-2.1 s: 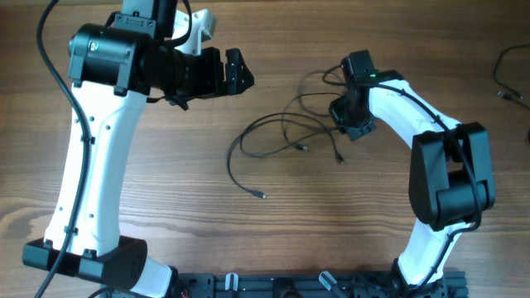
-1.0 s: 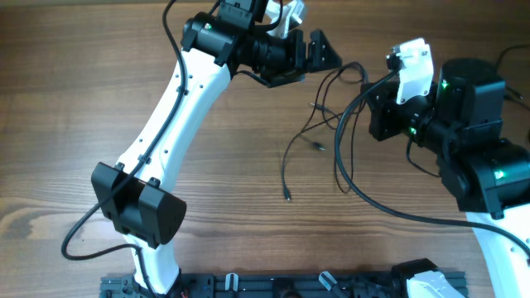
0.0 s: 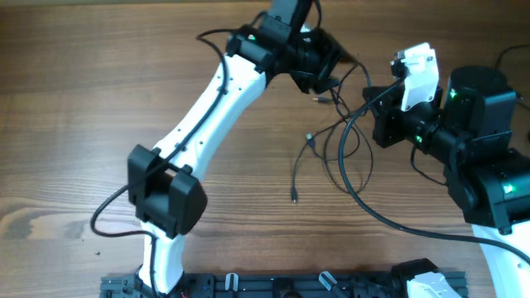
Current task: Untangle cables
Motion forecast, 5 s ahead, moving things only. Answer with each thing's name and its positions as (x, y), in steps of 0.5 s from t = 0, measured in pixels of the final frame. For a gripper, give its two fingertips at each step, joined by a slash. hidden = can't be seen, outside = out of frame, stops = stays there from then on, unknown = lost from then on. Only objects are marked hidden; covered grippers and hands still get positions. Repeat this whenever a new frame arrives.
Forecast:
long thin black cable: (338, 145) (340, 147) (340, 147) (340, 147) (313, 131) (286, 114) (278, 104) (282, 95) (273, 102) (261, 119) (265, 118)
thicker black USB cable: (341, 118) (343, 119) (343, 119) (343, 121) (307, 107) (272, 93) (250, 77) (253, 68) (252, 85) (243, 112) (233, 108)
robot's left gripper: (344, 80)/(356, 64) (346, 91)/(369, 58) (324, 72)/(332, 31) (366, 80)/(367, 80) (338, 13)/(338, 13) (277, 8)/(277, 8) outside (230, 27)/(230, 27) (279, 19)/(279, 19) (262, 8)/(262, 8) (233, 4)/(233, 4)
robot's right gripper: (364, 92)/(365, 92) (365, 96)/(365, 96) (367, 96)/(368, 96) (367, 98)/(368, 98) (343, 104)/(387, 94) (299, 77)/(330, 65) (258, 105)/(286, 84) (259, 106)/(288, 86) (260, 105)/(289, 86) (241, 95)/(259, 64) (220, 115)/(236, 76)

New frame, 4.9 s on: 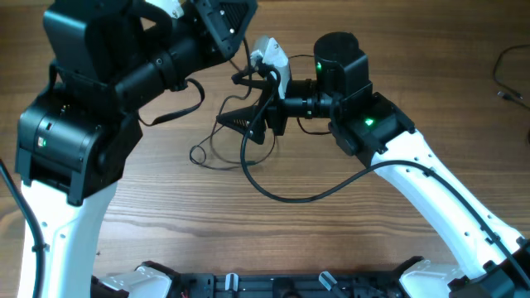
thicker black USB cable: (236, 108) (220, 112) (237, 101) hidden hidden hidden hidden (518, 79) (513, 93) (508, 110) (500, 124)
robot's left gripper: (250, 2)/(250, 2) (200, 5)/(200, 5) (224, 14)/(224, 14) (255, 9)/(255, 9) (229, 23)/outside (133, 49)/(187, 25) (142, 65)/(195, 46) (141, 74)/(195, 56) (142, 90)/(196, 73) (142, 91)/(196, 74) (151, 99)/(201, 84)
robot's right gripper: (220, 117)/(234, 79) (221, 104)/(244, 67) (222, 103)/(244, 67) (222, 103)/(244, 67) (241, 77)/(241, 77) outside outside outside outside outside (527, 117)/(527, 117)

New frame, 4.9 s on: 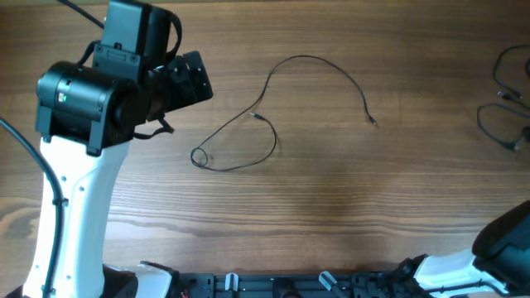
long thin black cable: (272, 114) (272, 114) (272, 114) (272, 114) (272, 114) (272, 114) (272, 114) (272, 114) (272, 114) (276, 112) (293, 99)
thicker black USB cable: (503, 124) (486, 125) (480, 121) (480, 119) (487, 127) stops
robot's left gripper: (149, 94)/(200, 78) (156, 117)/(206, 104) (157, 106)/(207, 92) (162, 108)/(212, 94) (163, 110)/(212, 95) (165, 110)/(214, 95) (163, 106)/(213, 91) (118, 98)/(168, 73) (78, 140)/(131, 108) (76, 161)/(131, 130) (98, 146)/(147, 113)
robot's right gripper: outside (499, 92)/(494, 122) (502, 62)/(477, 101) (494, 69)/(459, 102) (483, 106)/(454, 135) (423, 46)/(450, 58) (285, 78)/(318, 79) (207, 126)/(242, 130) (209, 119)/(237, 140) (203, 137)/(203, 137) (248, 78)/(248, 79)

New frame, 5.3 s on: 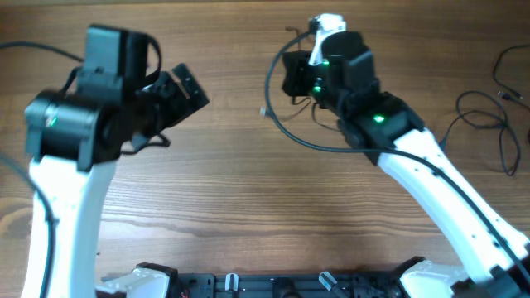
long thin black cable: (305, 89) (324, 87) (343, 85) (360, 84) (373, 90) (386, 95) (392, 98) (397, 99) (404, 98) (405, 94) (405, 90)
robot's left gripper: (159, 120)/(201, 90) (255, 96)/(294, 95) (261, 94)/(294, 76) (293, 94)/(325, 69) (331, 98)/(338, 56) (351, 111)/(355, 89) (367, 99)/(373, 74) (376, 119)/(384, 88) (380, 108)/(386, 84) (381, 109)/(387, 84) (395, 117)/(401, 99)
robot's right gripper: (287, 56)/(287, 56) (353, 33)/(353, 33) (363, 27)/(363, 27) (398, 41)/(398, 41) (417, 55)/(417, 55) (416, 63)/(416, 63) (420, 66)/(420, 66) (431, 76)/(431, 76) (436, 83)/(436, 84) (438, 86)/(438, 86) (441, 91)/(441, 91)

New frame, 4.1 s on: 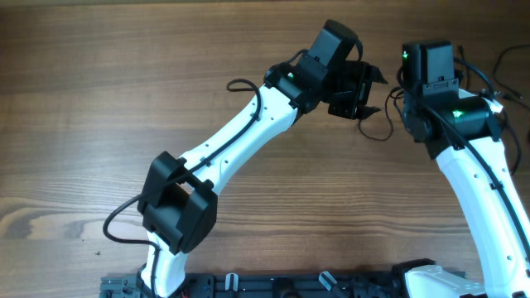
long thin black cable: (406, 98) (405, 93) (405, 89) (404, 84) (393, 83) (388, 84) (384, 84) (376, 84) (374, 88) (369, 96) (369, 96)
robot's left gripper: (379, 108)/(386, 84) (382, 109)/(389, 84) (398, 109)/(398, 108) (349, 86)/(349, 86) (340, 73)/(340, 73) (348, 72)/(348, 72) (347, 74)/(347, 73) (339, 65)/(339, 65) (334, 65)/(334, 64) (293, 71)/(324, 38) (286, 113)/(308, 74)
robot's right gripper: (436, 84)/(436, 84) (440, 87)/(440, 87) (441, 91)/(441, 91) (439, 72)/(439, 72) (435, 71)/(435, 71) (410, 78)/(410, 78) (383, 80)/(383, 80) (363, 82)/(363, 82) (350, 80)/(350, 81) (358, 78)/(358, 78) (362, 75)/(362, 76)

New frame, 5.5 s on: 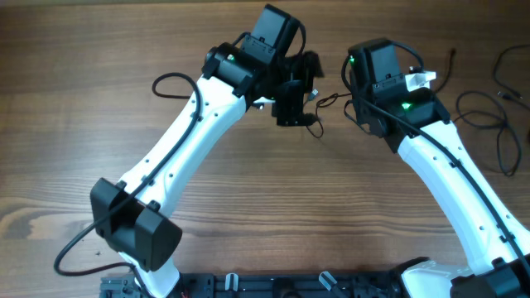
long thin black cable: (371, 98) (371, 98) (371, 98) (370, 97) (368, 94) (356, 84) (350, 82) (347, 82) (350, 83) stops
robot's left gripper: (319, 118)/(322, 78) (321, 107)/(322, 91) (322, 102)/(322, 99) (320, 103)/(320, 103) (315, 94)/(315, 94) (289, 82)/(289, 82) (258, 72)/(258, 72) (270, 73)/(270, 73) (278, 81)/(278, 81) stops
robot's right gripper: (365, 83)/(365, 83) (368, 86)/(368, 86) (368, 86)/(368, 87) (368, 86)/(368, 87) (360, 60)/(369, 101) (304, 77)/(335, 76) (286, 75)/(321, 83) (297, 80)/(299, 86) (293, 74)/(296, 85) (293, 80)/(293, 82) (291, 80)/(292, 83)

